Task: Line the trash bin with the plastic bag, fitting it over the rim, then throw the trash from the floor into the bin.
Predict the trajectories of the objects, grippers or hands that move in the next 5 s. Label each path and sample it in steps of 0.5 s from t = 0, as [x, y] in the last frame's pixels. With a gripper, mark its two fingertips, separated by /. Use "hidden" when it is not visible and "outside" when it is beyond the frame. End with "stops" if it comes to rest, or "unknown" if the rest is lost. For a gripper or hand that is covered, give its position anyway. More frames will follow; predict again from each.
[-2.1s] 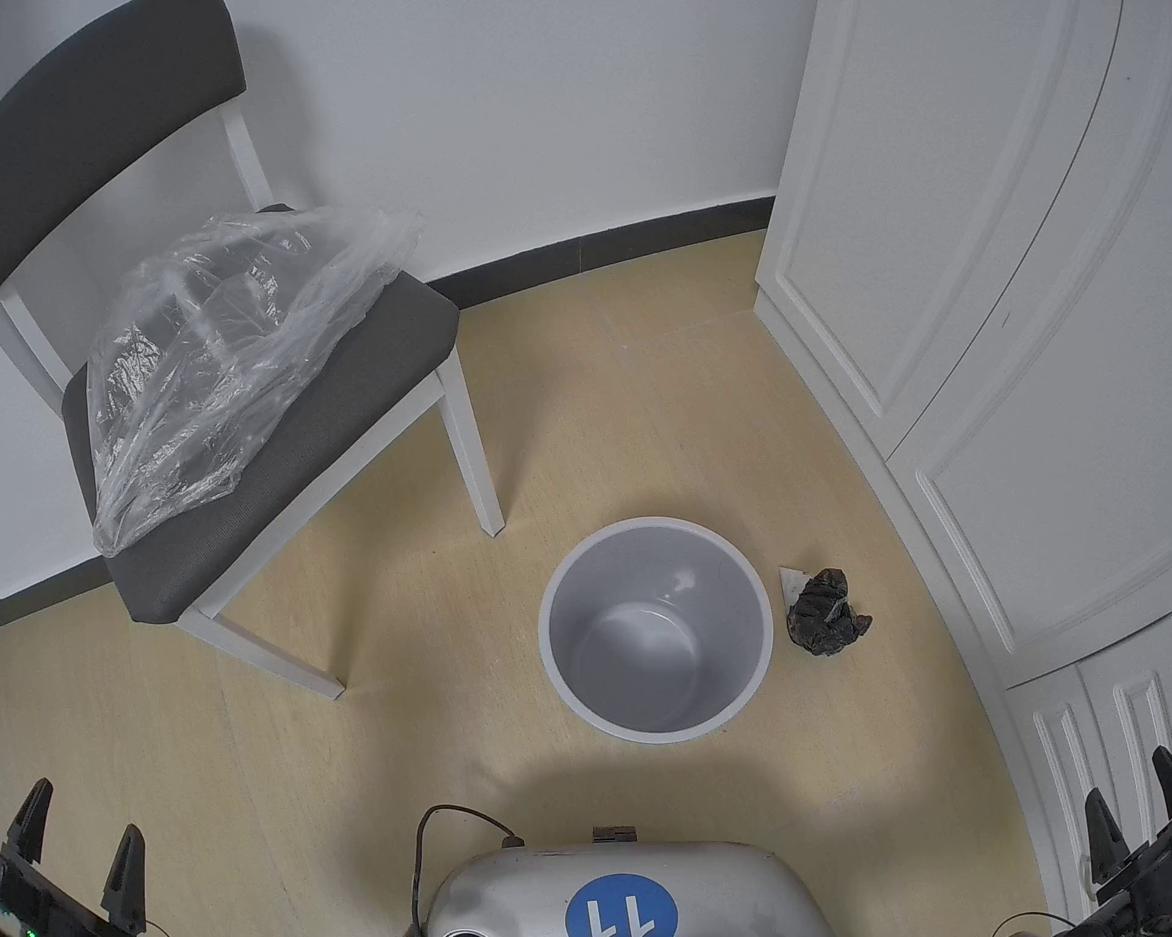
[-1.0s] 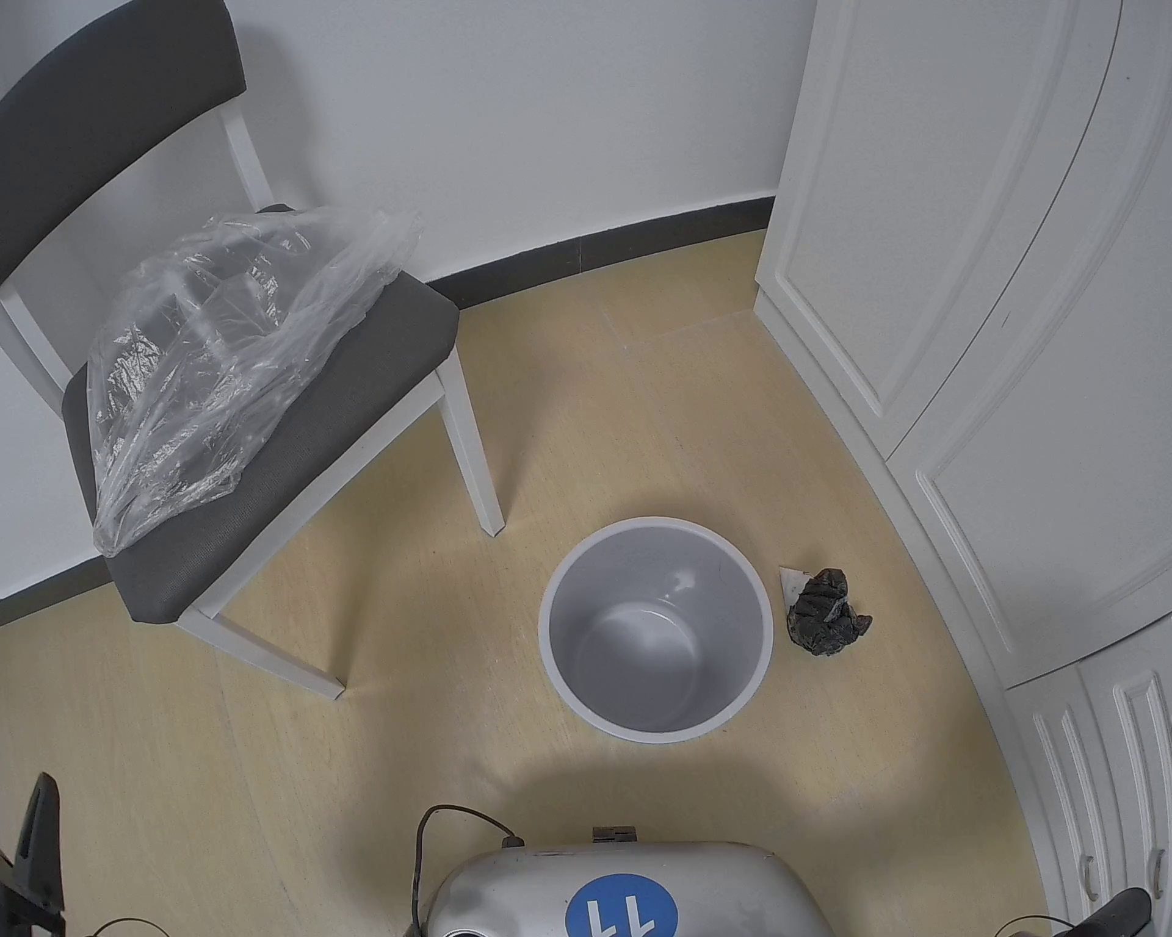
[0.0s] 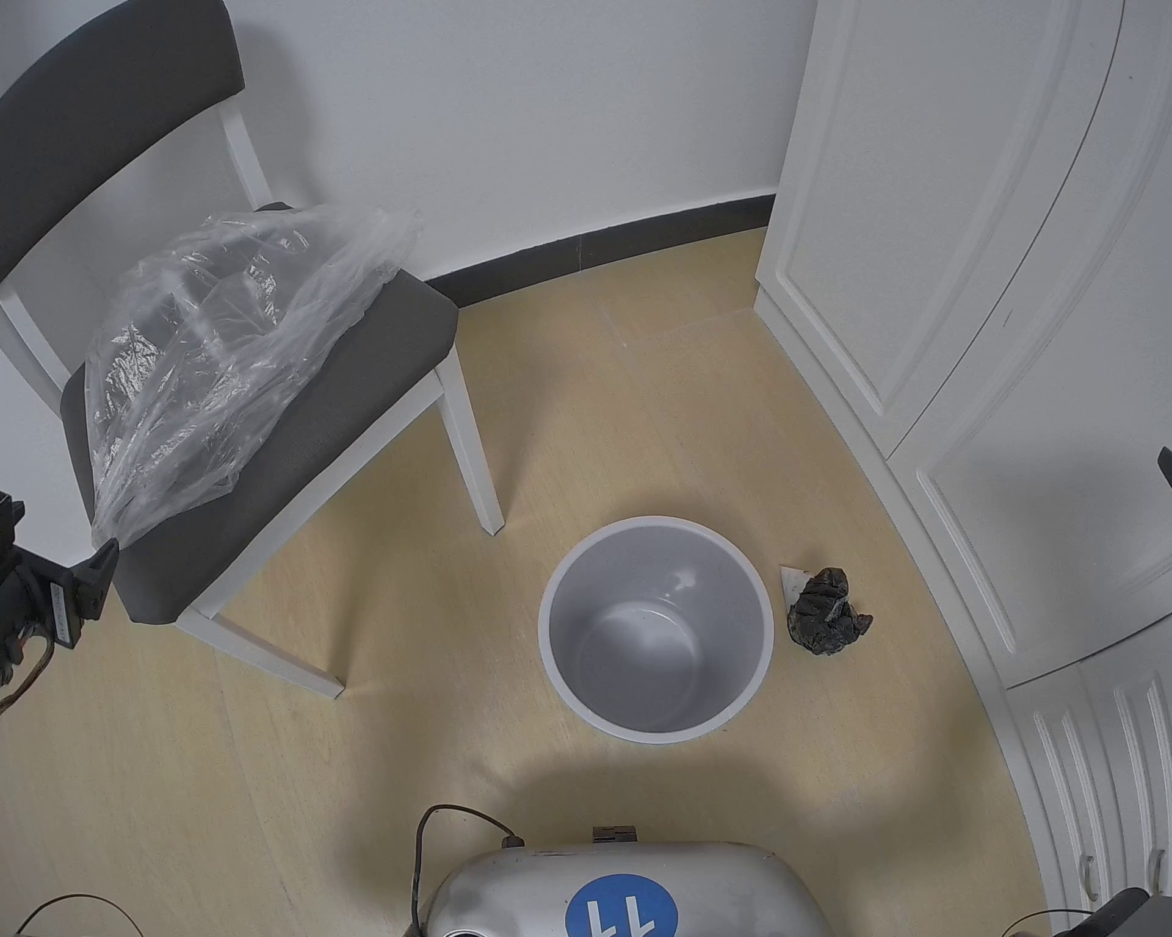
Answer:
clear plastic bag: [234, 357] [234, 357] [238, 348] [245, 341] [251, 334] [253, 333] [254, 332] [262, 338] [287, 360] [327, 380] [344, 432]
robot's left gripper: [23, 512]/[112, 547] [46, 499]/[129, 525] [63, 470]/[144, 486] [80, 455]/[160, 467] [76, 438]/[156, 444] [81, 429]/[160, 431] [113, 428]/[142, 428] [153, 431]/[157, 431] [175, 423]/[179, 421] [209, 352]/[213, 350] [203, 374]/[206, 374]
robot's right gripper: [1166, 455]/outside [1163, 456]/outside [1167, 455]/outside [1170, 454]/outside [1171, 454]/outside [1171, 455]/outside [1170, 457]/outside [1158, 463]/outside [1150, 461]/outside [1083, 450]/[1127, 486] [970, 601]/[1030, 594]

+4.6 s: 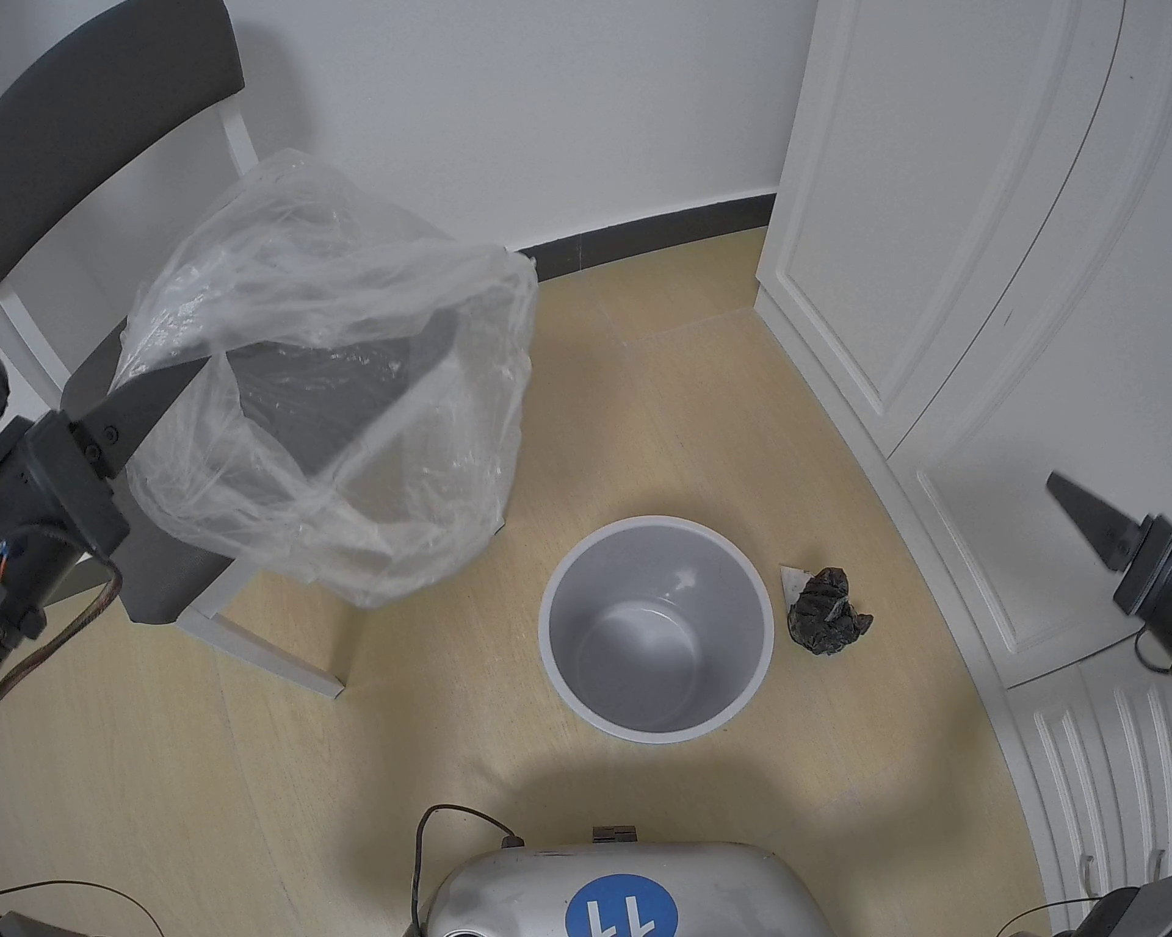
clear plastic bag: [335, 384] [346, 444] [356, 504] [355, 528] [342, 508] [350, 524] [355, 529] [359, 531] [344, 516] [341, 520] [352, 534]
robot's left gripper: [203, 353]/[207, 352] [206, 376]/[209, 377] [201, 369]/[203, 369] [180, 353]/[181, 353] [178, 356]/[180, 356] [191, 378]/[193, 379] [194, 379]/[196, 381] [192, 369]/[193, 369] [171, 335]/[170, 333] [140, 332]/[137, 331] [127, 325]/[124, 324]
robot's right gripper: [1055, 482]/[1102, 508] [949, 612]/[1009, 604] [813, 635]/[884, 628] [699, 627]/[788, 611] [605, 637]/[694, 635] [609, 617]/[697, 619] [600, 628]/[691, 626] [599, 644]/[694, 631] [581, 637]/[669, 643] [588, 603]/[672, 617] [608, 605]/[659, 614]

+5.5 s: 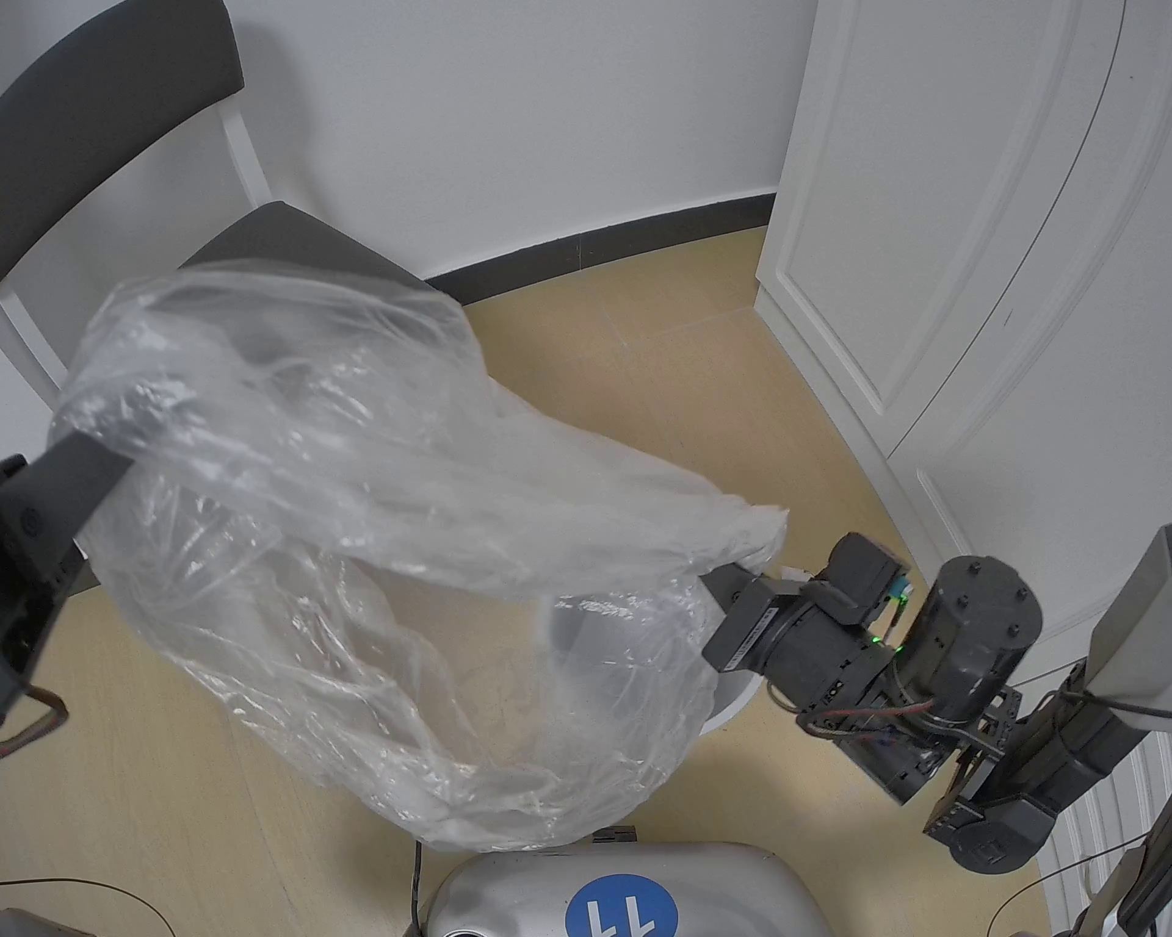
clear plastic bag: [407, 555] [525, 596] [625, 632] [656, 644] [668, 639] [670, 639] [694, 638] [695, 648] [674, 627] [670, 634] [679, 665]
robot's left gripper: [193, 389]/[193, 389] [323, 591]/[328, 596] [397, 635]/[403, 639] [476, 586]/[482, 589] [604, 572]/[610, 574] [667, 556]/[673, 556] [652, 529]/[657, 529] [637, 559]/[642, 558] [573, 537]/[577, 536] [539, 560]/[543, 560] [555, 594]/[559, 594]
robot's right gripper: [688, 542]/[692, 543] [828, 520]/[832, 519] [868, 517]/[872, 516] [855, 556]/[859, 555] [791, 544]/[796, 544] [744, 567]/[748, 567] [778, 560]/[782, 560] [777, 579]/[781, 580] [787, 551]/[791, 553] [817, 590]/[821, 591] [838, 630]/[842, 630]

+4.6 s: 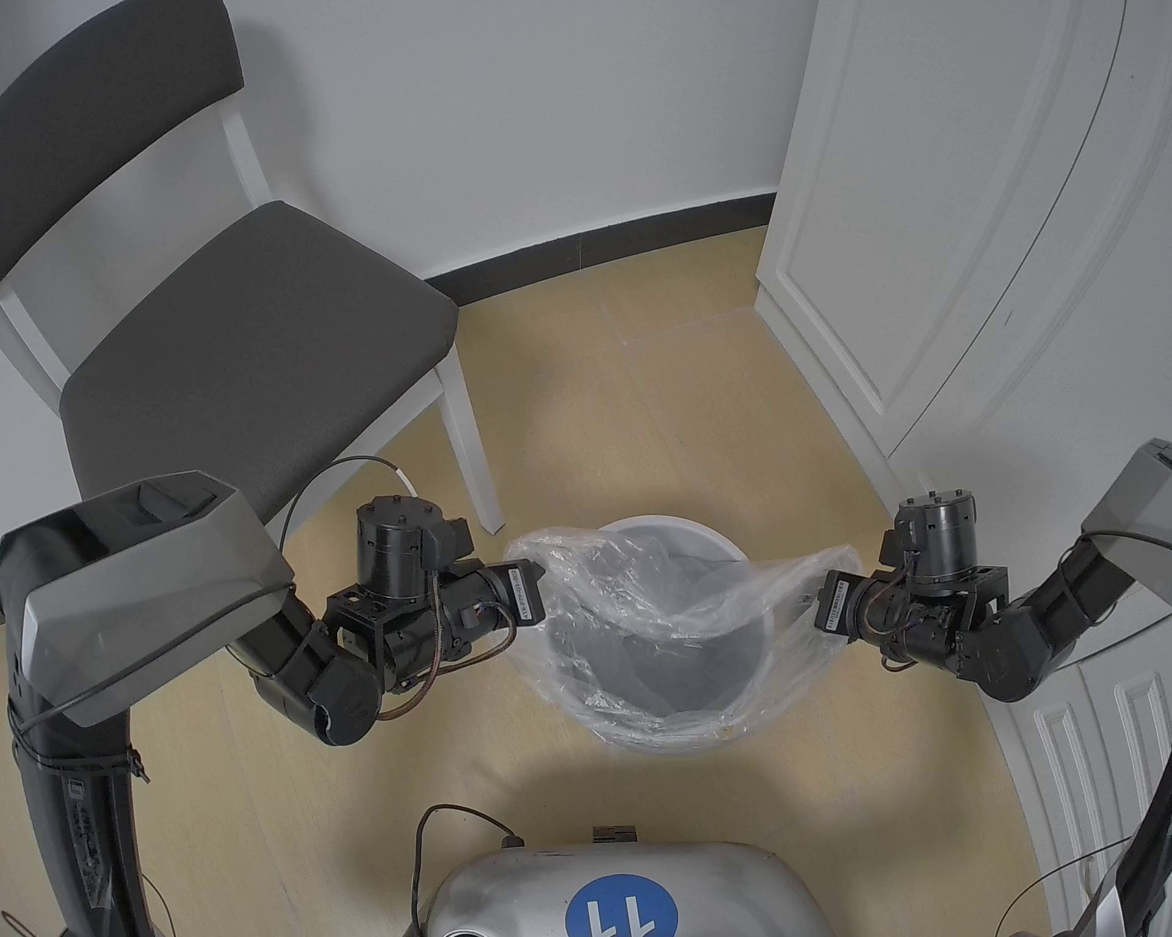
clear plastic bag: [670, 637] [681, 672] [674, 670] [678, 679] [681, 686] [678, 688] [675, 687] [669, 680] [663, 658] [659, 626] [659, 605]
robot's left gripper: [537, 571]/[541, 571] [559, 594]/[564, 594] [570, 575]/[575, 575] [587, 586]/[592, 587] [589, 588]/[594, 589] [584, 597]/[589, 598] [575, 594]/[580, 594] [573, 589]/[578, 590] [547, 585]/[552, 585] [502, 590]/[585, 601] [487, 585]/[576, 608]
robot's right gripper: [824, 596]/[828, 597] [838, 637]/[842, 636] [825, 661]/[829, 660] [809, 688]/[836, 676] [797, 720]/[874, 660] [724, 745]/[810, 683] [668, 739]/[738, 655] [666, 714]/[730, 643] [701, 620]/[705, 617] [692, 529]/[696, 527] [688, 487]/[692, 485]

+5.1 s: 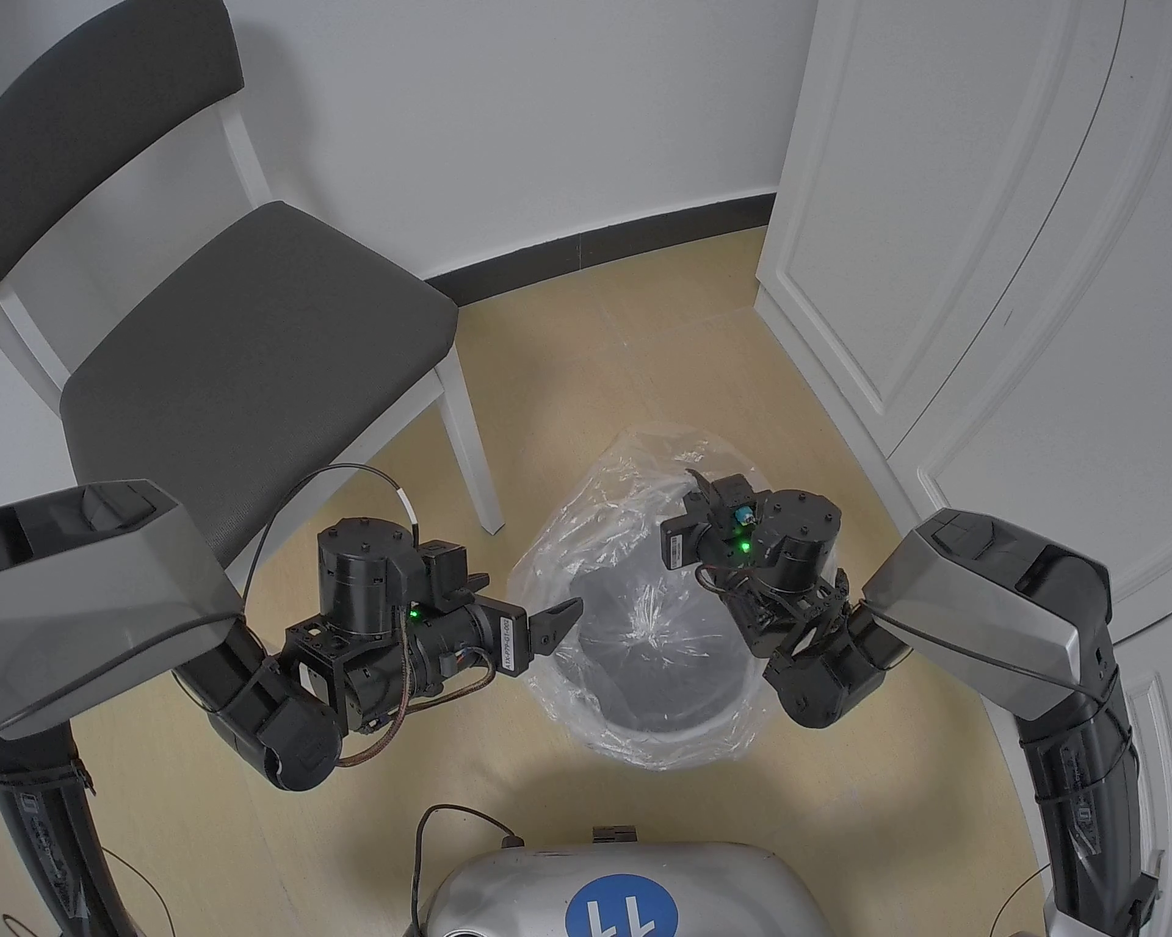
clear plastic bag: [659, 600] [663, 589] [663, 602] [663, 609] [662, 604] [661, 598] [656, 598] [652, 613] [645, 639] stops
robot's left gripper: [487, 583]/[577, 607] [491, 581]/[581, 605] [496, 581]/[587, 603] [484, 563]/[577, 581] [476, 559]/[569, 572] [461, 545]/[549, 551] [451, 551]/[536, 555] [450, 563]/[533, 566] [438, 571]/[523, 578] [432, 566]/[523, 586] [496, 624]/[591, 668]
robot's right gripper: [684, 476]/[688, 475] [662, 468]/[691, 460] [673, 485]/[764, 457] [753, 529]/[839, 526] [777, 558]/[858, 551] [755, 493]/[832, 508] [743, 485]/[816, 507] [745, 517]/[815, 536] [751, 550]/[824, 561] [752, 596]/[836, 575] [702, 703]/[787, 655]

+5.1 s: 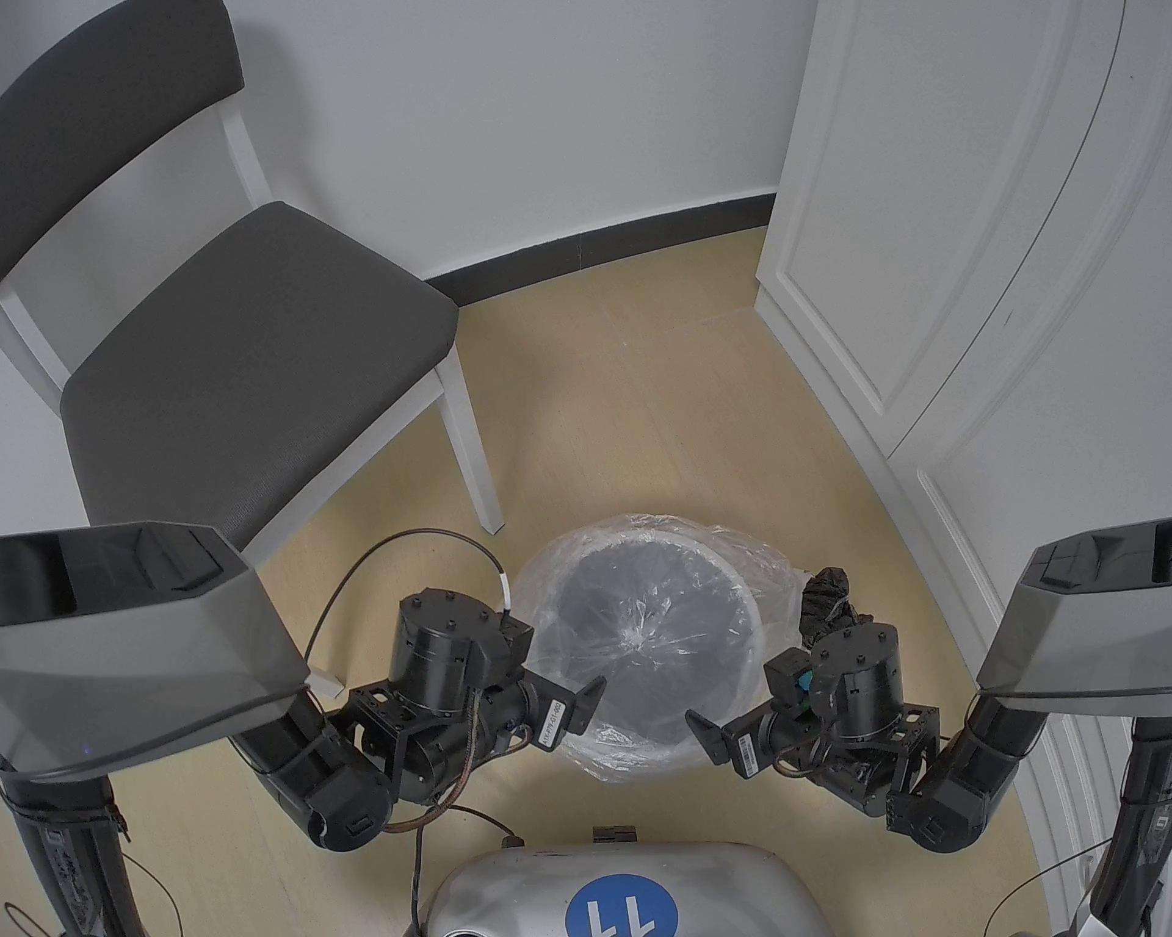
robot's left gripper: [504, 637]/[597, 683] [503, 676]/[589, 732] [505, 690]/[588, 744] [503, 692]/[583, 742] [496, 690]/[577, 740] [478, 664]/[562, 715] [465, 642]/[553, 692] [432, 588]/[523, 629] [427, 582]/[515, 617] [431, 607]/[512, 634] [434, 628]/[511, 651]
robot's right gripper: [695, 714]/[779, 665] [684, 770]/[763, 710] [680, 776]/[756, 720] [678, 755]/[752, 708] [680, 759]/[755, 708] [739, 704]/[822, 641] [809, 615]/[884, 580] [753, 614]/[822, 615] [746, 630]/[814, 630] stops

